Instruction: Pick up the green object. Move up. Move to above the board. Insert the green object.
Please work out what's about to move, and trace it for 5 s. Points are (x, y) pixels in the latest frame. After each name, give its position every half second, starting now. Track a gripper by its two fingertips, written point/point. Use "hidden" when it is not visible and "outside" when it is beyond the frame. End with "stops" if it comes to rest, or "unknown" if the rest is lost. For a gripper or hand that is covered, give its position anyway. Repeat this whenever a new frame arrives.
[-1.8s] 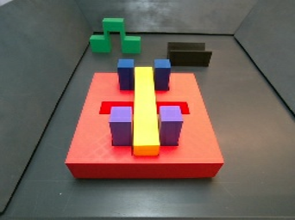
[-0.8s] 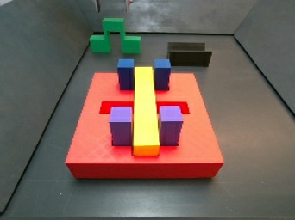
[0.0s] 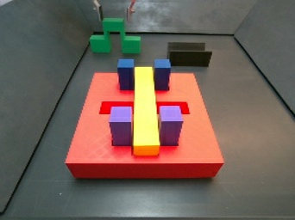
gripper: (128, 21)/(102, 20) (128, 28)/(102, 26) (127, 32)/(102, 31) (120, 32)/(108, 31) (118, 32)/(107, 31) (119, 32)/(108, 32) (119, 33)/(107, 32) (118, 9)/(106, 9) outside outside outside

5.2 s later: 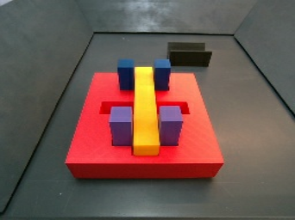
green arch-shaped block: hidden hidden (172, 46) (167, 52) (157, 63) (149, 70) (145, 78) (144, 83) (143, 85) (143, 86) (147, 89)
gripper: outside outside (181, 14)/(153, 13) (182, 44)/(157, 44) (169, 58)/(145, 57) (158, 62)/(134, 62) (157, 72)/(134, 72) (155, 77)/(133, 77) (154, 78)/(132, 78) (153, 81)/(131, 80) (157, 83)/(136, 83)

